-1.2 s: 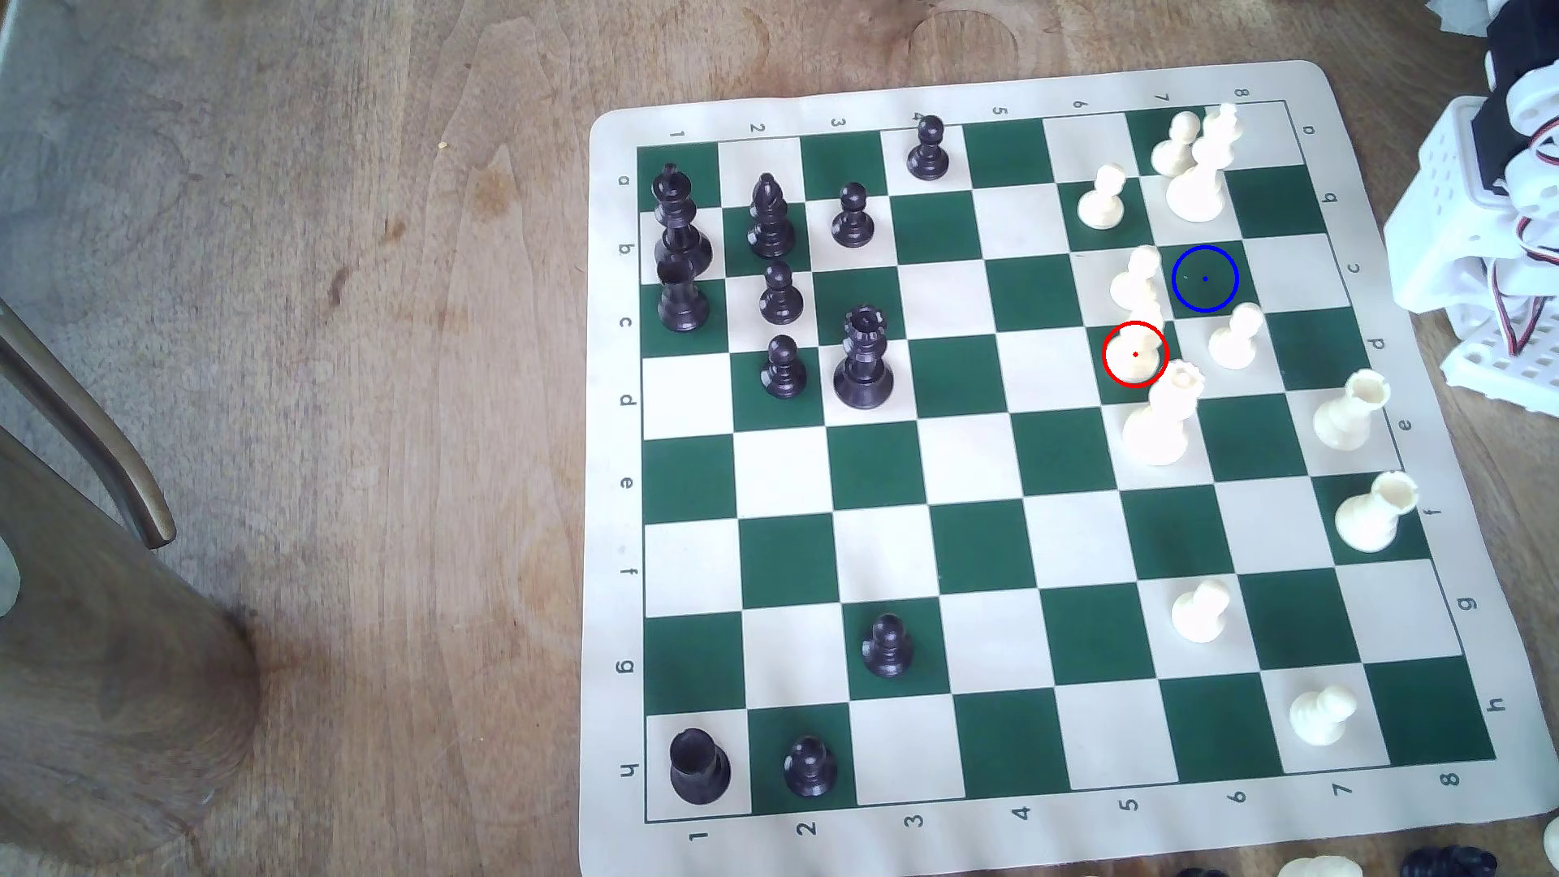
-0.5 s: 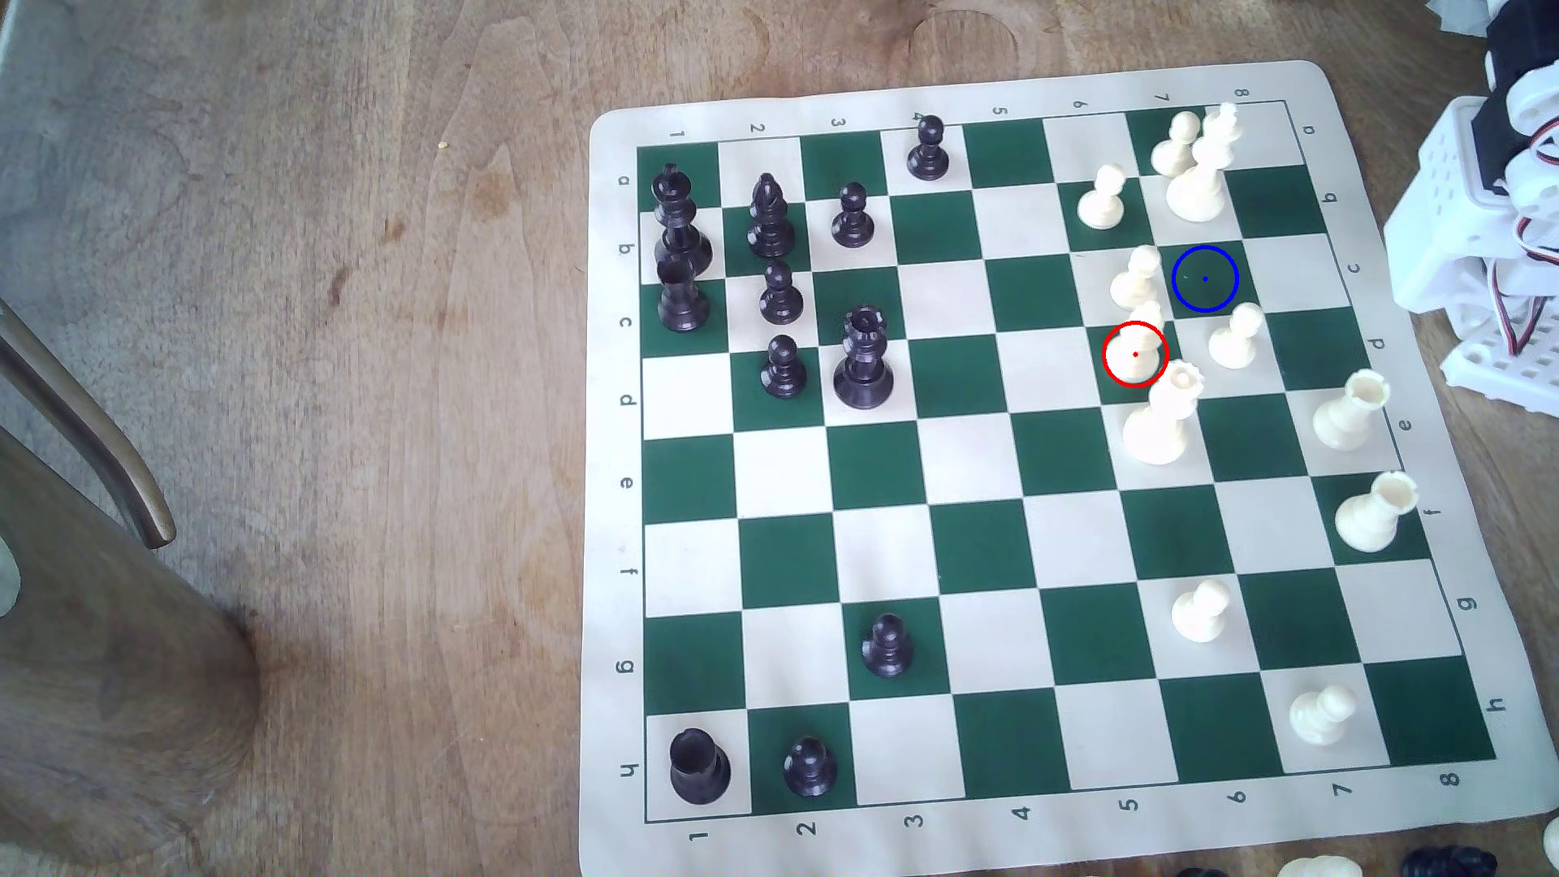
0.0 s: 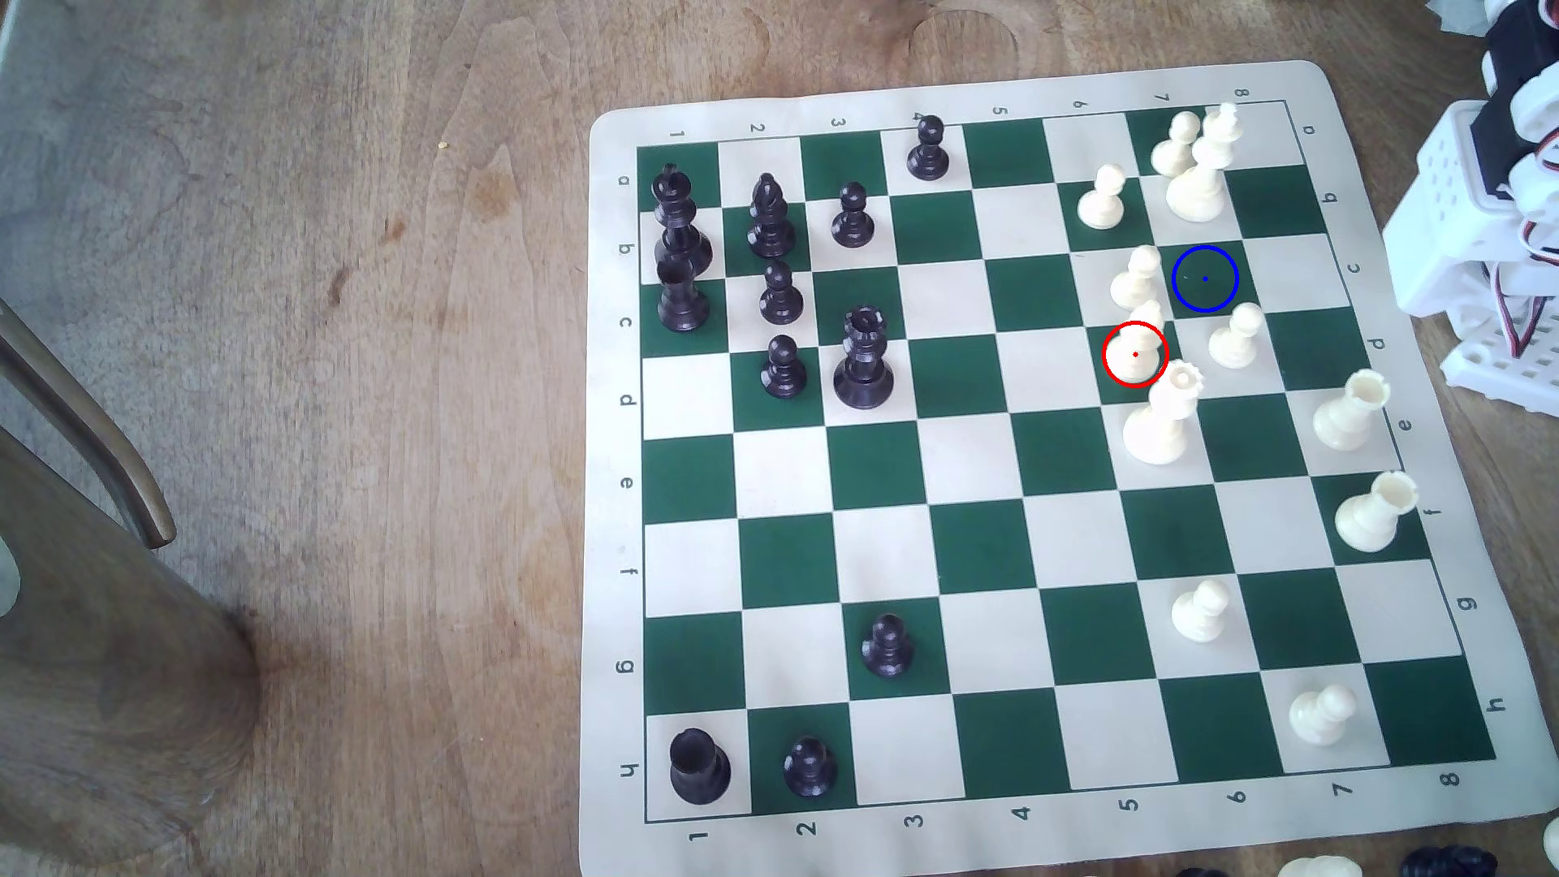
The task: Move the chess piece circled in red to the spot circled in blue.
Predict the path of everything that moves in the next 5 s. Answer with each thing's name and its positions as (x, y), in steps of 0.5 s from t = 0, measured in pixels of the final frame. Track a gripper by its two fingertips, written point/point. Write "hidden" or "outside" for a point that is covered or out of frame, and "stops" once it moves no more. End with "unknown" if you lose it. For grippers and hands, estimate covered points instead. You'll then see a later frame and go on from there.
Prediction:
gripper: outside outside (1098, 196)/(1085, 146) (1152, 248)/(1152, 219) (1183, 297)/(1178, 260) (1154, 327)/(1152, 294) (1135, 361)/(1133, 325) (1142, 361)/(1140, 326) (1137, 338)/(1135, 306) (1144, 336)/(1143, 297) (1141, 323)/(1141, 289)

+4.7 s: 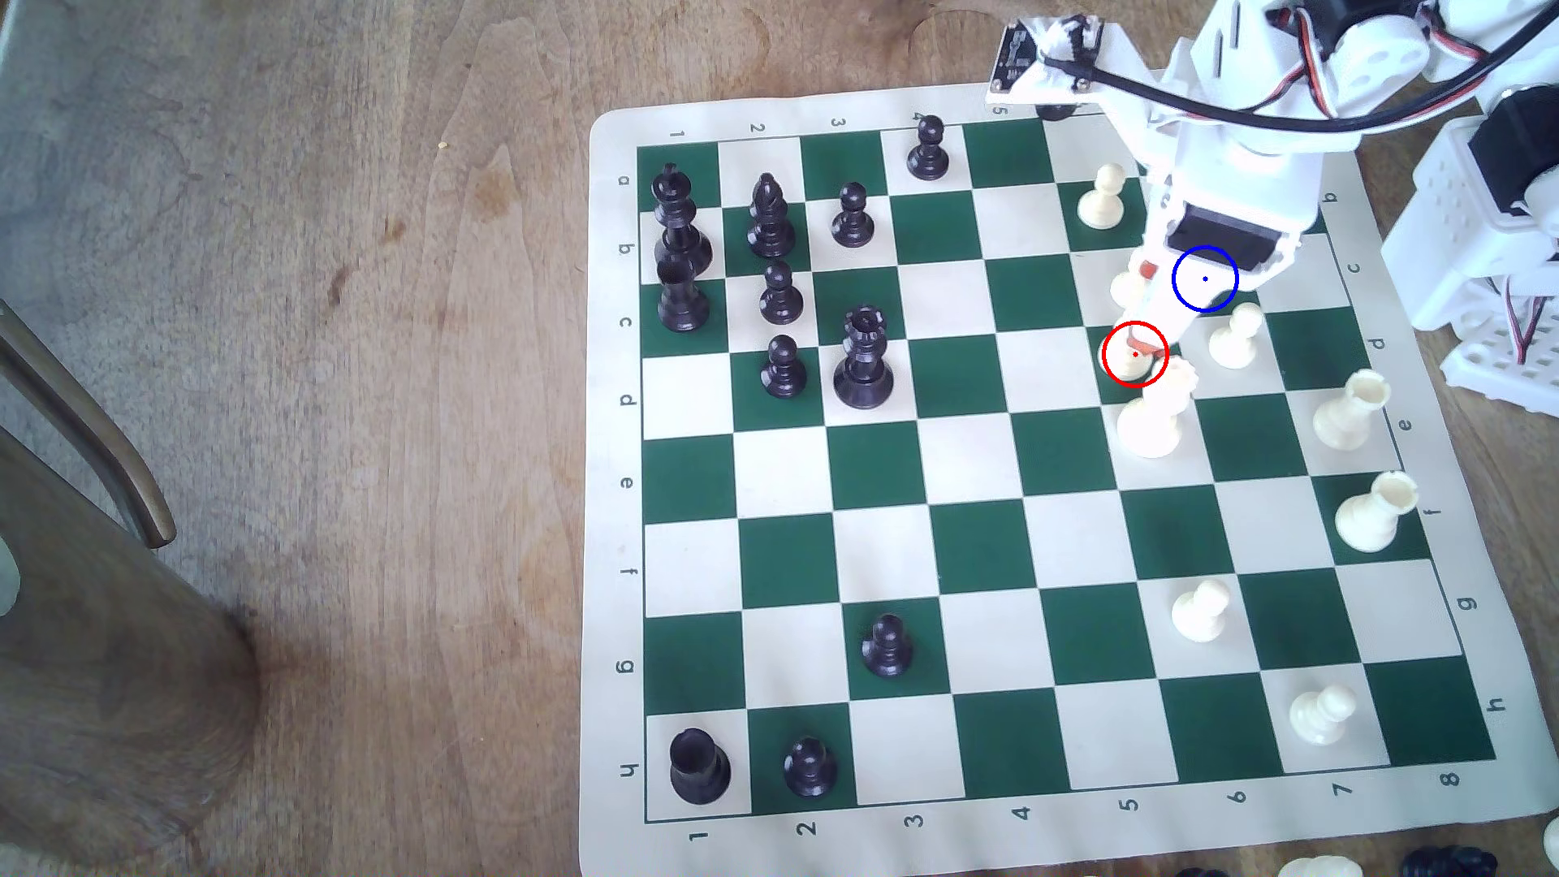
white chess bishop: (1135, 344) (1135, 344) (1135, 344) (1135, 344) (1132, 340) (1136, 294) (1169, 206) (1226, 211) (1223, 240) (1217, 256) (1219, 259)
gripper: (1144, 328)/(1143, 287) (1142, 322)/(1142, 300) (1135, 328)/(1134, 304) (1142, 358)/(1141, 335) (1141, 367)/(1140, 351) (1134, 310)/(1132, 295) (1172, 196)/(1174, 181) (1231, 207)/(1234, 193) (1214, 254)/(1216, 240) (1219, 264)/(1221, 250) (1223, 266)/(1226, 249)

